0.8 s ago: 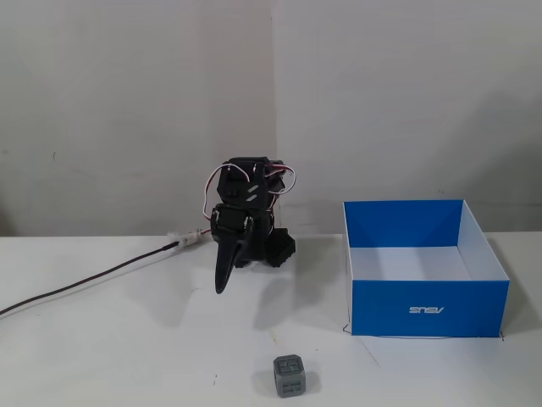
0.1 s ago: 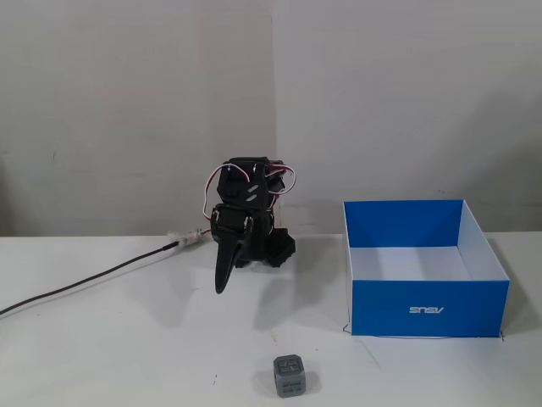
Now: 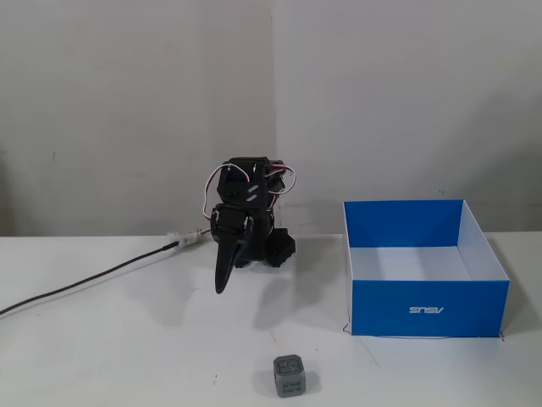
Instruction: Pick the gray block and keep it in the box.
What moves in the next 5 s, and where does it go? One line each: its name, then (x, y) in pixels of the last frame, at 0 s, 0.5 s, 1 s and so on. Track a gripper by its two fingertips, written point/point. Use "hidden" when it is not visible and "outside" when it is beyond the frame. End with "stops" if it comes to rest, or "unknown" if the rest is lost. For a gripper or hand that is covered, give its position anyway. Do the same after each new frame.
gray block: (290, 376) (290, 376) (290, 376) (290, 376) (286, 371) (287, 341) (335, 246) (412, 251) hidden hidden hidden
gripper: (220, 293)/(220, 293) (224, 293)/(224, 293) (232, 266)/(232, 266) (258, 330)/(261, 342) (282, 365)/(293, 395) (271, 349)/(274, 361) (335, 236)/(344, 229) (388, 203)/(412, 176) (299, 233)/(299, 233) (249, 267)/(249, 267) (246, 290)/(246, 290)

